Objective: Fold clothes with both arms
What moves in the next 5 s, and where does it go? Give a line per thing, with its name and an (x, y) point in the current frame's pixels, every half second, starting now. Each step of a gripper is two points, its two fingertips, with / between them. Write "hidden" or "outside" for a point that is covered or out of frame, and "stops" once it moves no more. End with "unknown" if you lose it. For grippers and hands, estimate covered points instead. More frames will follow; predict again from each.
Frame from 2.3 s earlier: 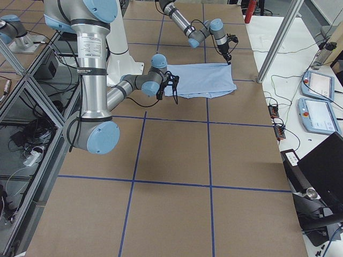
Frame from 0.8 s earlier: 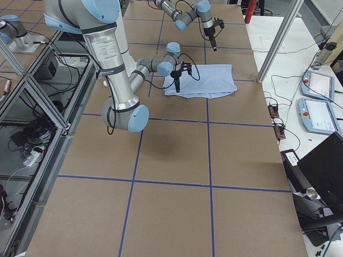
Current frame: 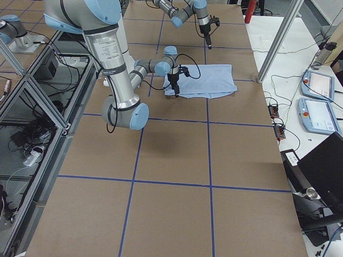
robot's left gripper: (208, 45)/(210, 50) (207, 46)/(209, 51) (206, 47)/(208, 52) (205, 48)/(206, 53) (204, 49)/(206, 53) (200, 47)/(201, 52) (177, 54)/(181, 58) (161, 63)/(166, 67) stops
robot's right gripper: (173, 90)/(177, 97) (174, 92)/(178, 99) (175, 94)/(179, 101) (176, 99)/(181, 106) (182, 98)/(186, 105) (187, 86)/(192, 93) (181, 77)/(184, 87) stops

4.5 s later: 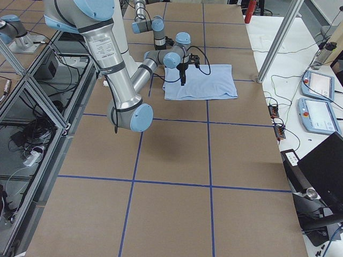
robot's right gripper: (181, 75)/(183, 85) (181, 76)/(183, 85) (181, 77)/(183, 86) (181, 77)/(183, 87) (181, 78)/(182, 88) (181, 78)/(182, 88) (177, 76)/(174, 86) (169, 77)/(163, 86) (169, 82)/(163, 89) (169, 85)/(163, 93) (169, 86)/(162, 93)

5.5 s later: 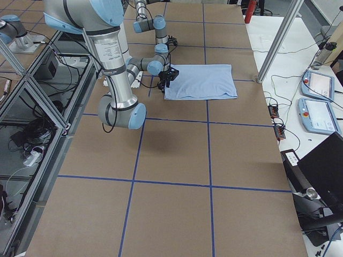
light blue shirt: (200, 82) (200, 83) (200, 83) (200, 82) (192, 81) (184, 79) (186, 80) (187, 81) (192, 81) (197, 82) (198, 82)
robot's left gripper: (167, 65)/(167, 66) (167, 65)/(167, 66) (167, 65)/(167, 66) (167, 64)/(167, 64) (162, 56)/(162, 57) (151, 52)/(151, 52) (160, 54)/(160, 54) (177, 58)/(177, 58) (189, 57)/(190, 58) (208, 60)/(208, 60) (212, 59)/(216, 61)
robot's right gripper: (168, 87)/(163, 93) (167, 88)/(164, 92) (167, 89)/(167, 89) (167, 85)/(167, 86) (158, 78)/(158, 78) (148, 72)/(148, 72) (162, 76)/(161, 77) (177, 76)/(176, 77) (190, 77)/(189, 77) (208, 85)/(207, 86) (215, 81)/(212, 88)

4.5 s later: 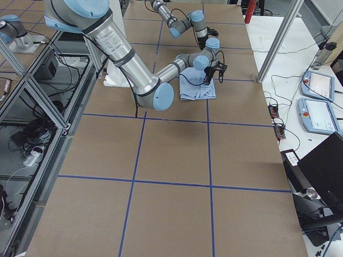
robot's left gripper: (208, 60)/(208, 60) (212, 59)/(216, 61) (207, 53)/(212, 56) (203, 45)/(207, 47) (202, 42)/(206, 44) stops
robot's right gripper: (208, 85)/(208, 86) (215, 81)/(212, 88) (211, 77)/(208, 85) (205, 81)/(204, 88) (205, 86)/(205, 93) (206, 86)/(207, 93) (211, 90)/(213, 97) (216, 94)/(219, 101) (213, 84)/(215, 91) (210, 82)/(212, 90) (212, 86)/(214, 94)

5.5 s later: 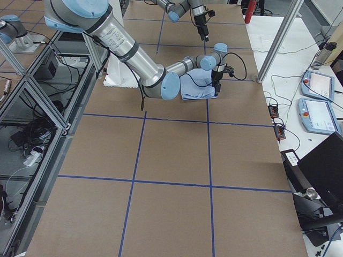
robot's left gripper: (203, 41)/(207, 42) (203, 41)/(207, 42) (203, 41)/(207, 42) (202, 40)/(206, 41) (198, 32)/(200, 35) (205, 17)/(205, 22) (206, 1)/(204, 6) outside outside stops
robot's right gripper: (213, 88)/(215, 95) (216, 90)/(219, 97) (218, 96)/(222, 102) (223, 95)/(228, 102) (223, 98)/(227, 107) (212, 109)/(216, 122) (198, 137)/(202, 154) (188, 150)/(190, 168) (184, 153)/(186, 171) (181, 156)/(182, 174) (180, 157)/(181, 176)

